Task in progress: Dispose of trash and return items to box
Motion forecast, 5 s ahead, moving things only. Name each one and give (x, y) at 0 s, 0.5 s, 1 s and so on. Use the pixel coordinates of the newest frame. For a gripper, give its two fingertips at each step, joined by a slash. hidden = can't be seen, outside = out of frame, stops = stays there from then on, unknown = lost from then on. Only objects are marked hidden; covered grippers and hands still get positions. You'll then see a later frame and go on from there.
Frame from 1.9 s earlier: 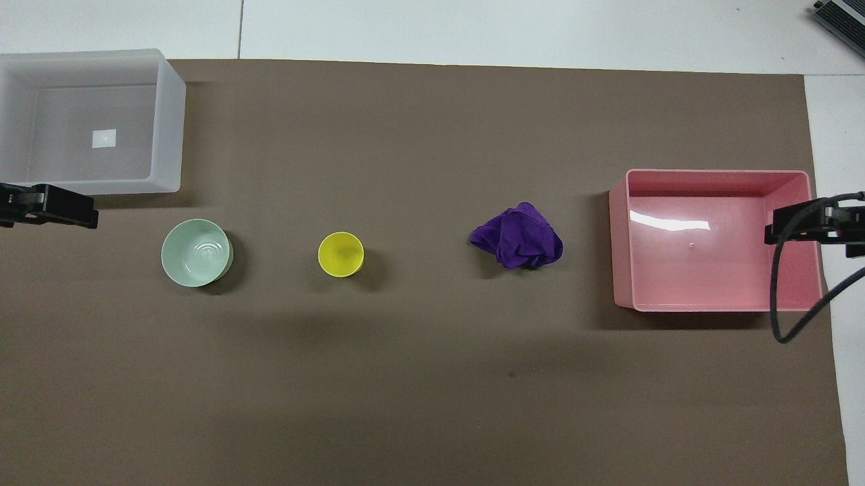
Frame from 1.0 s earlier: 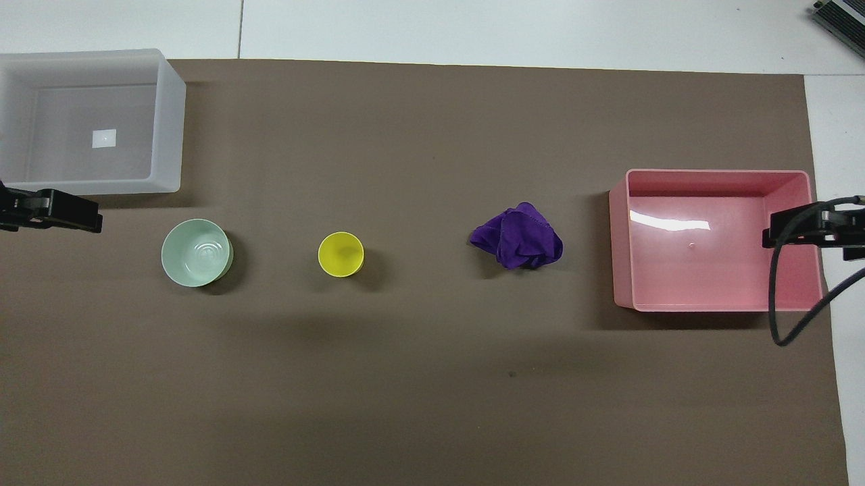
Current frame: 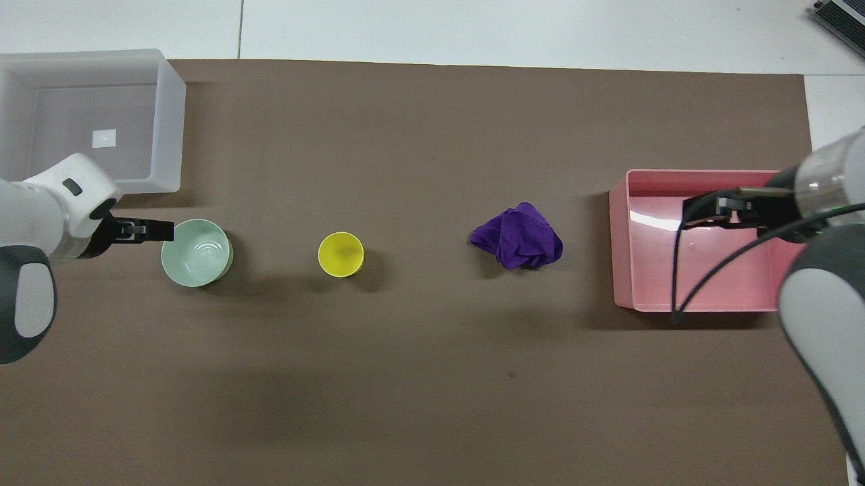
pale green bowl: (196, 252) (196, 252) (200, 246) (175, 218) (127, 160) (92, 106) (112, 124) (117, 129) stops
crumpled purple cloth: (518, 238) (518, 238) (518, 238) (518, 238) (527, 239) (570, 239) (653, 230) (698, 224) (709, 233) (695, 246) (687, 251)
robot's left gripper: (191, 241)/(138, 241) (196, 251)/(158, 252) (177, 248)/(175, 248) (129, 202)/(127, 202) (65, 131)/(63, 132) (59, 108)/(57, 108) (87, 132)/(85, 133) (101, 122)/(72, 124) (116, 109)/(58, 107) (209, 178)/(152, 173) (295, 229)/(244, 221)
robot's right gripper: (644, 204)/(584, 201) (565, 204)/(515, 206) (543, 219)/(497, 222) (542, 233)/(498, 236) (528, 237)/(517, 238) (569, 235)/(563, 235) (678, 212)/(670, 212) (727, 213)/(720, 212) (703, 234)/(697, 234) (707, 241)/(694, 241) (737, 224)/(687, 221)

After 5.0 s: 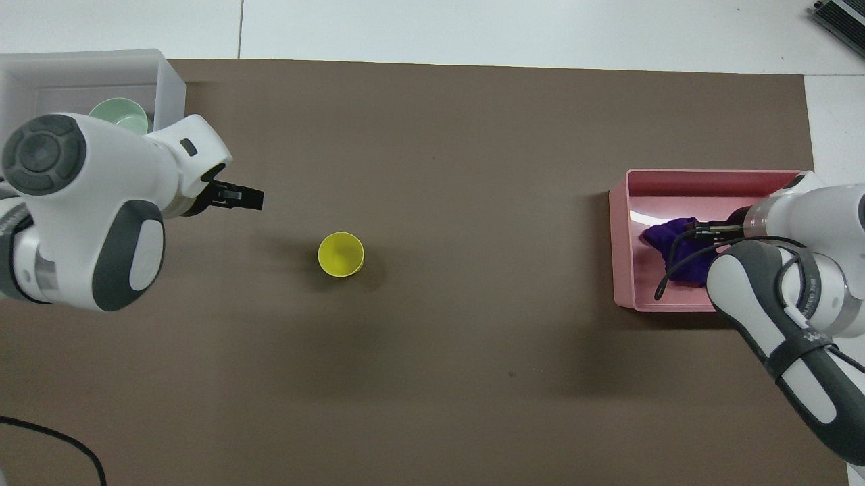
yellow cup: (341, 254) (341, 254) (343, 255) (286, 214) (174, 151) (97, 119) (104, 119) (115, 126) stops
robot's left gripper: (293, 228)/(242, 220) (333, 250)/(286, 243) (333, 253)/(320, 252) (277, 215)/(276, 215) (135, 147)/(133, 148) (70, 116)/(68, 116) (86, 128)/(85, 129) (100, 121)/(72, 129) (117, 112)/(61, 119) (172, 165)/(110, 160) (108, 185)/(34, 178)
robot's right gripper: (737, 225)/(687, 221) (727, 225)/(670, 218) (813, 230)/(740, 219) (839, 242)/(761, 231) (832, 249)/(756, 238) (838, 254)/(762, 244) stops

